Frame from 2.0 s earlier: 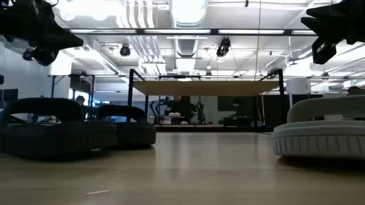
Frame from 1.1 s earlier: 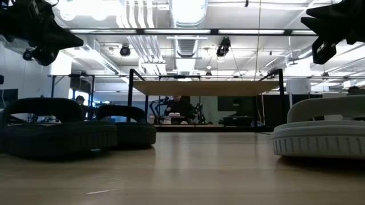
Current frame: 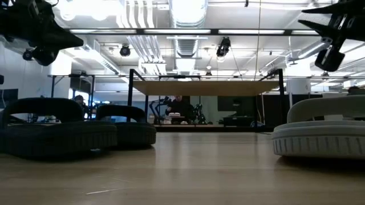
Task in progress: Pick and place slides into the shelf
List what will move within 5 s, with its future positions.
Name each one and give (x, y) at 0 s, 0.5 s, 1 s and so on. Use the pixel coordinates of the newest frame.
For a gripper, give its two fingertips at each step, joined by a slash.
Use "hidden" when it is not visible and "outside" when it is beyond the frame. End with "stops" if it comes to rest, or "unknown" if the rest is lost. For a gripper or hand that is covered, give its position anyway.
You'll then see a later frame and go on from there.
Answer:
robot's left gripper: (82, 45)/(82, 45) (83, 41)/(83, 41) (88, 15)/(88, 15) (98, 4)/(98, 4) outside outside (89, 13)/(89, 13) (89, 26)/(89, 26) (89, 27)/(89, 27) (84, 23)/(84, 23) (86, 30)/(86, 30)
robot's right gripper: (301, 13)/(299, 20) (299, 7)/(297, 13) outside outside/(267, 4) (262, 15)/(268, 22) (295, 22)/(301, 27) (314, 30)/(320, 34) (346, 41)/(353, 43) (328, 16)/(337, 22) (350, 46)/(354, 49) (281, 60)/(286, 66)

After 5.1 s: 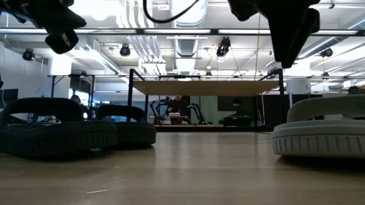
light grey slide sandal: (326, 128) (326, 128) (326, 128) (326, 128) (326, 128) (326, 128) (326, 128) (326, 128) (326, 128) (323, 128) (310, 128)
robot's left gripper: (86, 30)/(86, 30) (91, 26)/(91, 26) (91, 30)/(91, 30) (93, 39)/(93, 39) (92, 42)/(92, 41) (94, 51)/(94, 51) (95, 51)/(95, 51) (104, 29)/(104, 29) (112, 0)/(112, 0) (120, 2)/(120, 2) (126, 14)/(126, 14)
robot's right gripper: (282, 62)/(286, 67) (237, 70)/(242, 75) (315, 73)/(316, 74) outside outside outside outside outside outside outside outside

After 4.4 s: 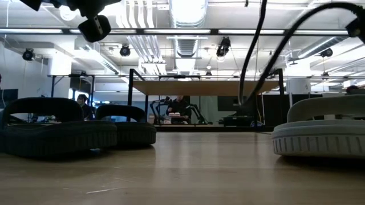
light grey slide sandal: hidden hidden hidden (355, 74) (232, 3) (228, 20) (228, 51) (230, 69) (232, 71) (233, 72) (235, 73)
light grey slide sandal: (326, 128) (313, 128) (299, 128) (285, 128) stops
robot's left gripper: outside (126, 13)/(125, 13) (125, 11)/(125, 10) (126, 9)/(126, 9) (126, 9)/(126, 9) outside outside (123, 2)/(123, 2) stops
robot's right gripper: outside outside outside outside outside (232, 17)/(232, 17) (222, 50)/(222, 50) (225, 71)/(225, 70) (225, 73)/(225, 72) (226, 75)/(226, 75) (225, 76)/(227, 73)

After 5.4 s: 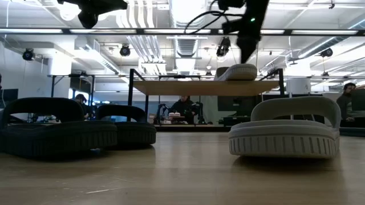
light grey slide sandal: (285, 128) (285, 128) (285, 128) (285, 128) (285, 128) (288, 126) (289, 117) (264, 50) (224, 16) (202, 35) (196, 65)
robot's left gripper: (124, 5)/(124, 5) (124, 5)/(124, 5) (120, 15)/(120, 15) (115, 18)/(115, 18) (118, 27)/(118, 27) (119, 30)/(119, 30) (118, 30)/(118, 30) (119, 26)/(119, 26) stops
robot's right gripper: (242, 66)/(243, 63) (263, 61)/(263, 63) (273, 41)/(274, 43) (310, 61)/(309, 62) (314, 89)/(313, 85) (287, 113)/(288, 105) (282, 117)/(283, 117) (262, 65)/(262, 65) outside (198, 34)/(199, 34) (194, 67)/(194, 66)

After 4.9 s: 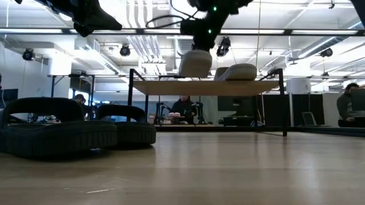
light grey slide sandal: (236, 73) (236, 73) (236, 73) (236, 73) (236, 73) (236, 73) (236, 73) (236, 73) (236, 73) (232, 73) (227, 73)
light grey slide sandal: (196, 64) (198, 71) (200, 71) (203, 69) (205, 68) (201, 72) (200, 73) (199, 73) (199, 73) (197, 73) (193, 73)
robot's right gripper: (193, 62)/(193, 61) (195, 72)/(195, 72) (198, 76)/(199, 73) (202, 64)/(204, 61) (200, 65)/(204, 62) (200, 71)/(206, 69) (206, 71)/(211, 68) (237, 62)/(241, 59) (251, 73)/(251, 73) (249, 81)/(249, 81) (244, 82)/(244, 82)

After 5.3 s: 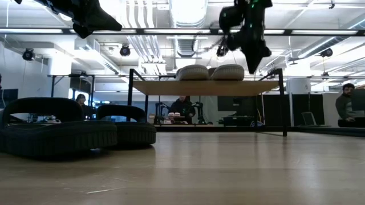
black slide sandal: (56, 129) (56, 129) (56, 129) (56, 129) (56, 129) (56, 129) (56, 129) (55, 129) (51, 129) (37, 128) (38, 122)
robot's left gripper: (119, 26)/(119, 26) (117, 17)/(117, 16) (127, 23)/(127, 23) (137, 39)/(137, 39) (95, 49)/(95, 49) (53, 77)/(53, 77) (66, 69)/(66, 69) (59, 82)/(64, 86) (41, 94)/(44, 101) (37, 104)/(39, 113) (50, 105)/(50, 105)
robot's right gripper: (251, 74)/(251, 74) (240, 52)/(240, 52) (244, 18)/(244, 18) outside outside outside outside outside outside outside outside

